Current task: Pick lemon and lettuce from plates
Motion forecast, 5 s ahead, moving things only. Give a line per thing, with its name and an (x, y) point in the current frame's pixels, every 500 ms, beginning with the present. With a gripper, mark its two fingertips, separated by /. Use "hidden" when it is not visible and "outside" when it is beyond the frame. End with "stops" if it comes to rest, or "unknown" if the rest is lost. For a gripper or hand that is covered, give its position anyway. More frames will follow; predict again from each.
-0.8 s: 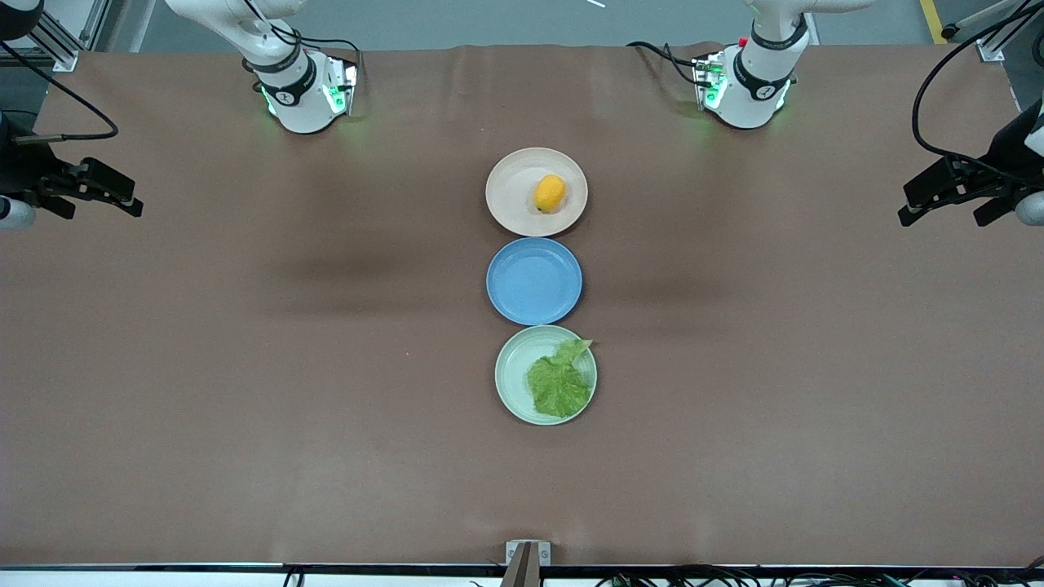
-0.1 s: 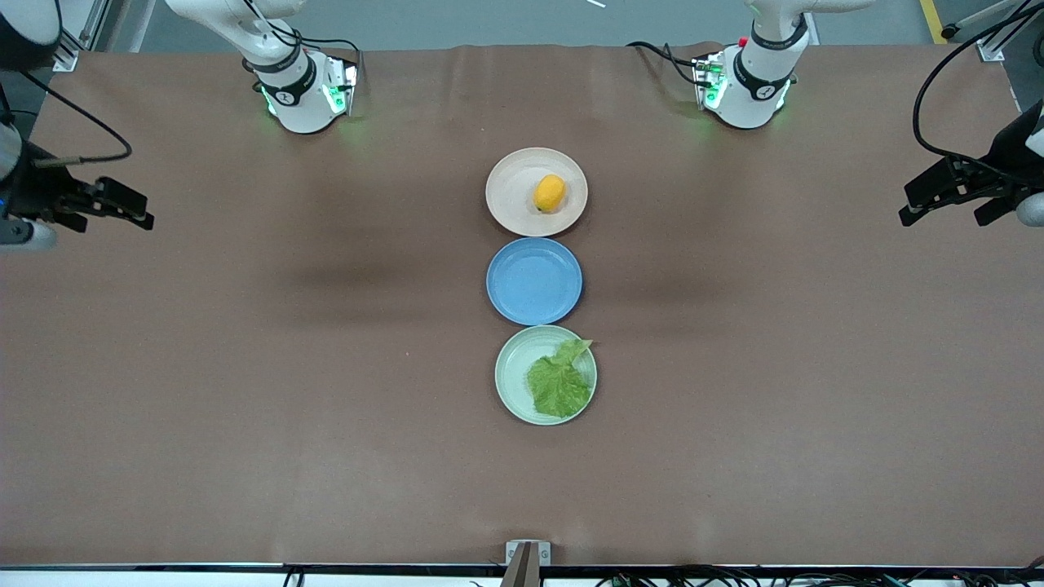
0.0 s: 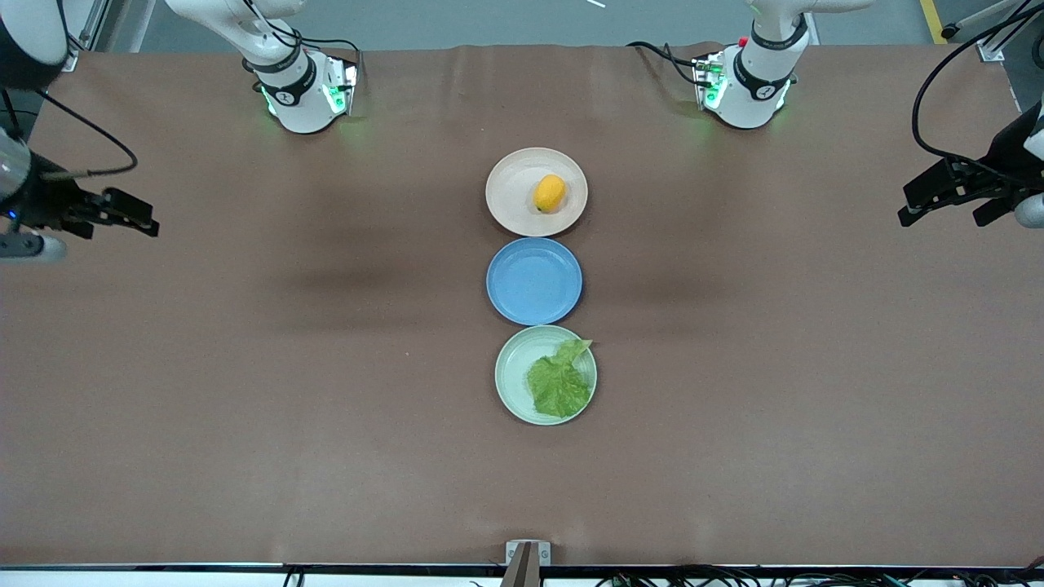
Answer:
yellow lemon: (550, 192) (550, 192) (550, 192) (550, 192) (550, 193) (551, 194) (534, 205) (462, 245) (391, 285) (350, 302) (325, 307)
green lettuce leaf: (559, 380) (559, 380) (559, 380) (559, 380) (559, 380) (559, 380) (559, 380) (559, 381) (559, 381) (585, 372) (623, 357)
robot's left gripper: (903, 221)/(972, 221) (790, 263)/(848, 269) (681, 331)/(731, 328) (627, 370)/(673, 363) (582, 384)/(623, 371) (560, 376)/(591, 363) (559, 372)/(585, 360) (561, 373)/(580, 365) (565, 376)/(574, 372) (564, 382)/(565, 382) (560, 379)/(561, 379)
robot's right gripper: (95, 233)/(155, 231) (184, 253)/(236, 256) (359, 210)/(404, 229) (487, 180)/(523, 199) (513, 185)/(547, 204) (527, 188)/(560, 205) (533, 186)/(562, 200) (515, 211)/(539, 223) (397, 270)/(428, 278) (276, 320)/(305, 322) (255, 319)/(283, 317)

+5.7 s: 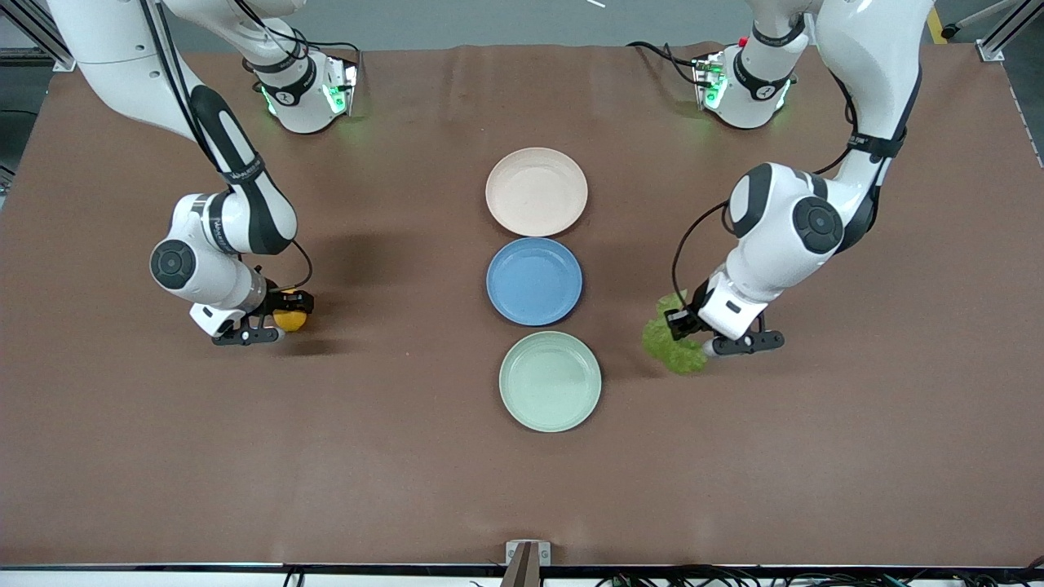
green lettuce leaf: (675, 338) (708, 323) (718, 317) stops
robot's left gripper: (674, 336)/(675, 336) (717, 313)/(717, 313) (729, 307)/(731, 308) (723, 312)/(755, 319) (762, 304)/(813, 310) (837, 265)/(899, 267) (880, 243)/(948, 244) (906, 247)/(974, 245) stops
robot's right gripper: (276, 311)/(307, 309) (270, 312)/(310, 309) (230, 316)/(275, 312) (136, 309)/(193, 304) (102, 312)/(165, 307) (113, 292)/(173, 288) (113, 281)/(173, 277) (117, 238)/(175, 234) (105, 225)/(164, 221) (104, 223)/(164, 219) (85, 226)/(149, 222)

